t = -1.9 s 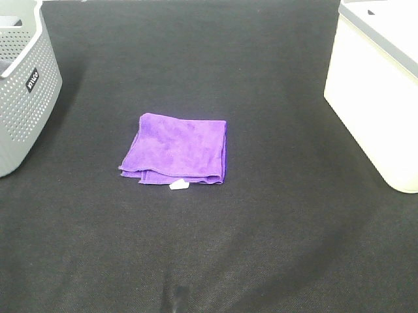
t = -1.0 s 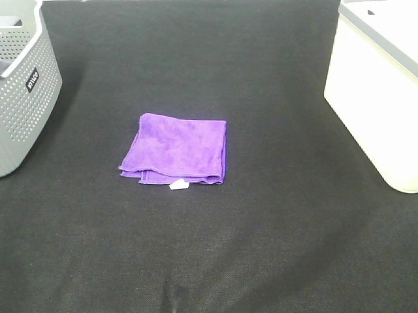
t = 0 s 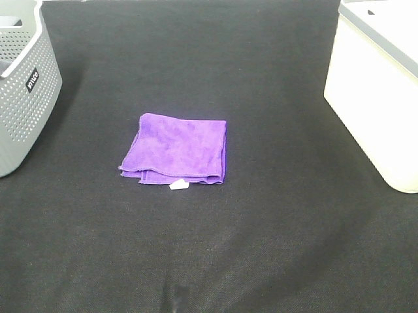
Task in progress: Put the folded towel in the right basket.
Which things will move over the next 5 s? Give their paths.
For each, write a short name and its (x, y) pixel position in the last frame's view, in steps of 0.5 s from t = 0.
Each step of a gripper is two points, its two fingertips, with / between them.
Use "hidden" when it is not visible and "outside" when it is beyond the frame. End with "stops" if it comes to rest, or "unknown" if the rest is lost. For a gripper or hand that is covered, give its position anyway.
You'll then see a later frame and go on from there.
folded purple towel: (178, 149) (178, 149) (178, 149) (178, 149) (178, 149) (178, 149) (178, 149) (178, 149) (178, 149) (169, 150) (185, 138)
black robot gripper: outside outside outside outside outside outside outside (200, 136)/(239, 155) (197, 133)/(232, 154) (182, 152)/(194, 157) (193, 118)/(198, 121)

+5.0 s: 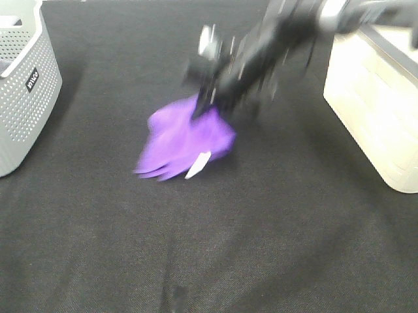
folded purple towel: (185, 138) (265, 15) (413, 2) hidden hidden hidden hidden hidden hidden hidden hidden

